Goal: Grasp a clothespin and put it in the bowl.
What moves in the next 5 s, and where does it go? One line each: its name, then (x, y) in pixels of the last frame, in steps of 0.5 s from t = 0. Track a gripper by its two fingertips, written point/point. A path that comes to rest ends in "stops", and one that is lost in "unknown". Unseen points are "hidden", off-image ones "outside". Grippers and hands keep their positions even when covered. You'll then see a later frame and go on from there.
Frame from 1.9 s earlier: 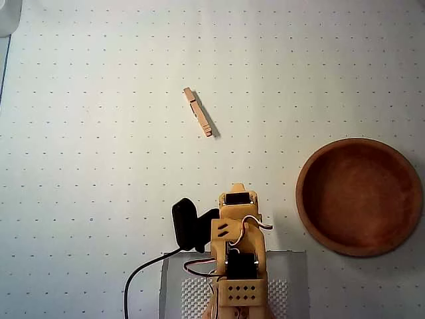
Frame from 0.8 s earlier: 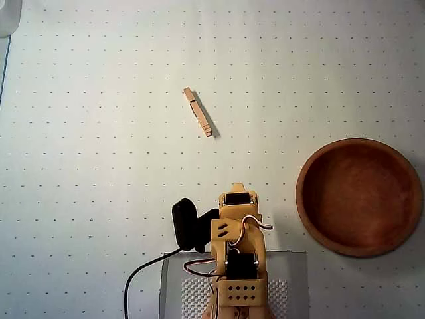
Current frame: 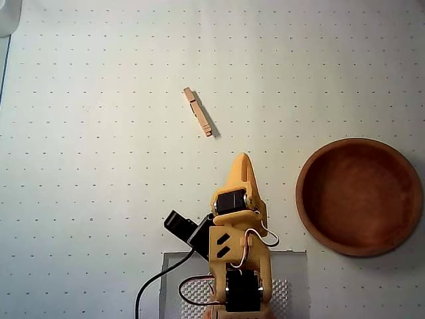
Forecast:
gripper: (242, 152)/(242, 152) (244, 106)/(244, 106) (244, 81)/(244, 81) (217, 72)/(217, 72) (206, 73)/(206, 73) (206, 120)/(206, 120) (207, 122)/(207, 122) (206, 121)/(205, 121) (204, 107)/(202, 108) (214, 109)/(188, 115) (214, 111)/(188, 117)

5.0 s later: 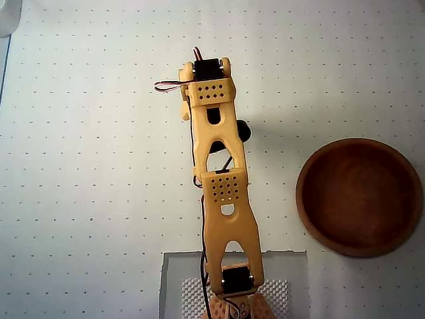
wooden clothespin: hidden hidden hidden hidden hidden hidden hidden (209, 76) (229, 90) hidden hidden
gripper: (214, 111)/(188, 117) (213, 108)/(187, 115) (213, 111)/(188, 117) (215, 117)/(189, 123) (213, 118)/(195, 122) (214, 117)/(210, 118) (213, 101)/(208, 102) (213, 89)/(207, 89) (227, 99)/(222, 99) (260, 131)/(254, 129) (305, 160)/(300, 156)

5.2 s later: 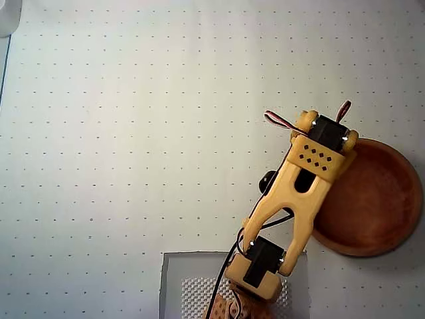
gripper: (320, 168)/(316, 164) (355, 193)/(351, 188) (352, 205)/(348, 201) (337, 206)/(332, 202) (349, 196)/(345, 192) (355, 202)/(351, 198) (352, 202)/(348, 198) (349, 200)/(339, 189) (349, 200)/(338, 188) (366, 182)/(353, 169) (362, 185)/(348, 171)

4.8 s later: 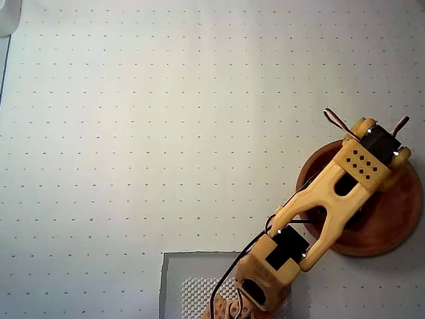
gripper: (369, 178)/(356, 164) (348, 194)/(335, 180) (296, 167)/(296, 167) (224, 144)/(224, 144) (211, 105)/(211, 105) (233, 90)/(233, 90) (235, 131)/(235, 131) (234, 157)/(234, 157) (233, 169)/(233, 169) (240, 180)/(240, 180) (239, 190)/(239, 190)

